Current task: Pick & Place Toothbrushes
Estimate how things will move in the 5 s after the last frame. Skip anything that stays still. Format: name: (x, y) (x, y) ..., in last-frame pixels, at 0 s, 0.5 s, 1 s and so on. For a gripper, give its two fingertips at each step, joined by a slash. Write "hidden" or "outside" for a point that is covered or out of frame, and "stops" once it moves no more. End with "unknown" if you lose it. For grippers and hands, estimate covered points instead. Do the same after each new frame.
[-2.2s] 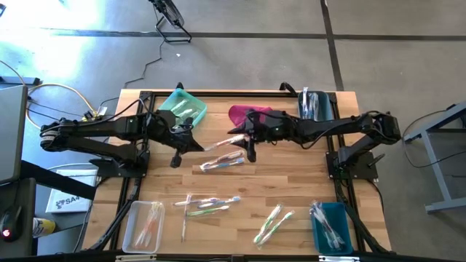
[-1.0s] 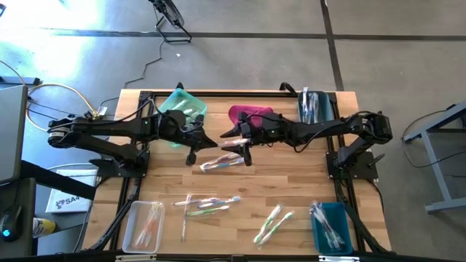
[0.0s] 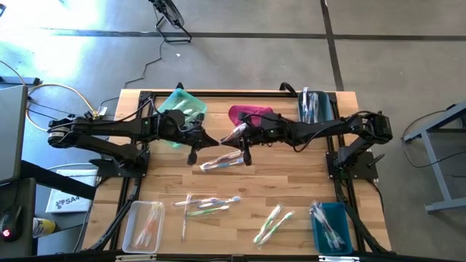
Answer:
wrapped orange toothbrush: (230, 136) (231, 140) (227, 148) (222, 153) (221, 154) (221, 154) (221, 154) (221, 155) (218, 156) (200, 156) (180, 160)
robot's left gripper: (219, 144)/(219, 144) (219, 139)/(218, 147) (222, 135)/(221, 144) (224, 136)/(223, 145) (229, 136)/(229, 145) (231, 139)/(230, 148) (230, 142)/(230, 143) (230, 143)/(230, 144) (228, 145)/(228, 145) (214, 140)/(214, 140) (190, 144)/(190, 144)
robot's right gripper: (223, 143)/(222, 142) (225, 145)/(225, 145) (225, 152)/(224, 151) (218, 155)/(218, 154) (218, 155)/(218, 155) (219, 156)/(219, 155) (219, 156)/(219, 155) (219, 156)/(219, 154) (225, 157)/(226, 146) (247, 154)/(248, 144) (245, 155)/(246, 147)

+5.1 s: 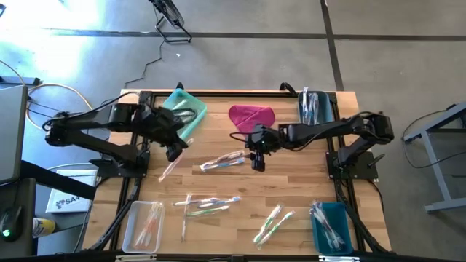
wrapped orange toothbrush: (175, 161) (165, 182) (155, 204) (147, 221) (141, 228) stops
robot's left gripper: (188, 146)/(188, 146) (176, 169)/(176, 169) (169, 190)/(169, 190) (158, 205)/(159, 206) (154, 211)/(154, 211) (152, 212)/(153, 213) (151, 207)/(154, 212) (152, 198)/(155, 203) (163, 182)/(164, 187) (176, 166)/(180, 171) (183, 157)/(186, 162)
robot's right gripper: (245, 156)/(246, 148) (234, 154)/(235, 146) (230, 152)/(231, 144) (227, 154)/(228, 147) (224, 154)/(225, 146) (224, 154)/(225, 146) (224, 154)/(225, 146) (224, 154)/(226, 146) (225, 154)/(225, 147) stops

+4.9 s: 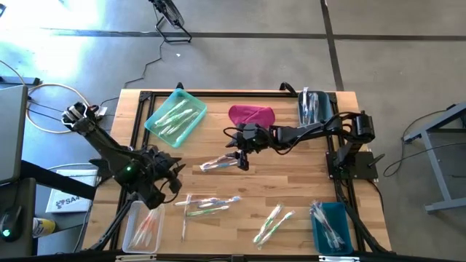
robot's left gripper: (182, 159)/(186, 164) (184, 151)/(188, 155) (185, 150)/(189, 154) (189, 143)/(193, 148) (191, 148)/(195, 153) (192, 172)/(194, 178) (186, 190)/(186, 190) (186, 195)/(186, 195) (181, 202)/(181, 202) (179, 198)/(180, 203) (180, 198)/(181, 205)
robot's right gripper: (226, 155)/(226, 148) (233, 159)/(234, 152) (238, 162)/(240, 155) (235, 166)/(236, 159) stops

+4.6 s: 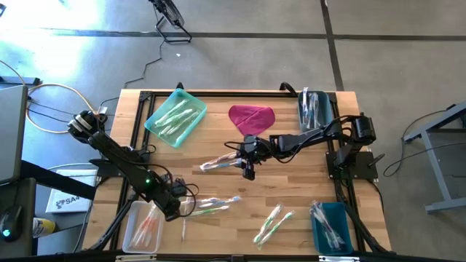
wrapped purple toothbrush: (197, 202) (197, 202) (196, 199) (196, 196) (196, 194) (195, 191) (195, 188) (202, 171) (211, 150) (221, 129) (223, 120)
robot's left gripper: (179, 197)/(180, 203) (179, 199)/(181, 206) (178, 200)/(180, 207) (178, 201)/(179, 204) (178, 203)/(178, 204) (176, 204)/(177, 206) (176, 197)/(176, 198) (185, 177)/(185, 178) (206, 154)/(206, 156) (220, 134)/(220, 136) (221, 129)/(221, 130)
robot's right gripper: (235, 166)/(235, 158) (235, 166)/(235, 158) (235, 166)/(235, 158) (235, 166)/(235, 158) (235, 166)/(235, 158) (235, 166)/(235, 158) (234, 166)/(235, 159) (239, 164)/(240, 157) (252, 158)/(255, 152) (261, 140)/(263, 134) (253, 123)/(256, 116)

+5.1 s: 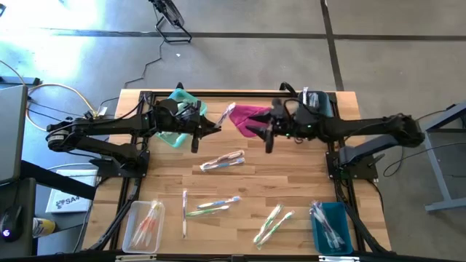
wrapped purple toothbrush: (223, 119) (224, 119) (225, 120) (227, 122) (227, 122) (228, 122) (228, 122) (228, 122) (232, 122) stops
robot's left gripper: (221, 128)/(221, 129) (221, 129)/(221, 130) (222, 131)/(222, 132) (223, 132)/(223, 133) (223, 132)/(223, 133) (223, 131)/(223, 133) (223, 131)/(223, 133) (226, 132)/(226, 137) stops
robot's right gripper: (246, 126)/(248, 118) (232, 120)/(235, 111) (229, 121)/(232, 109) (230, 118)/(232, 110) (231, 114)/(231, 113) (231, 113)/(232, 112) stops

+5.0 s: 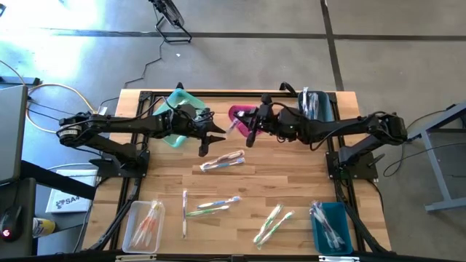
wrapped purple toothbrush: (234, 124) (238, 136) (253, 144) (263, 156) (268, 170) (274, 183) (277, 208) (293, 227) (307, 234) (315, 233) (324, 232)
robot's left gripper: (226, 133)/(226, 139) (223, 136)/(223, 141) (216, 133)/(216, 138) (201, 134)/(201, 139) (189, 137)/(189, 143) (189, 138)/(190, 143) (189, 138)/(190, 143) (190, 138)/(190, 143) (190, 137)/(190, 142) (190, 137)/(190, 142) (189, 132)/(190, 136)
robot's right gripper: (235, 113)/(235, 113) (237, 123)/(237, 123) (250, 132)/(250, 132) (268, 141)/(269, 141) (273, 155)/(274, 155) (274, 166)/(274, 166) (273, 188)/(273, 187) (286, 210)/(287, 210) (300, 212)/(300, 212) (314, 208)/(314, 208) (313, 210)/(313, 209)

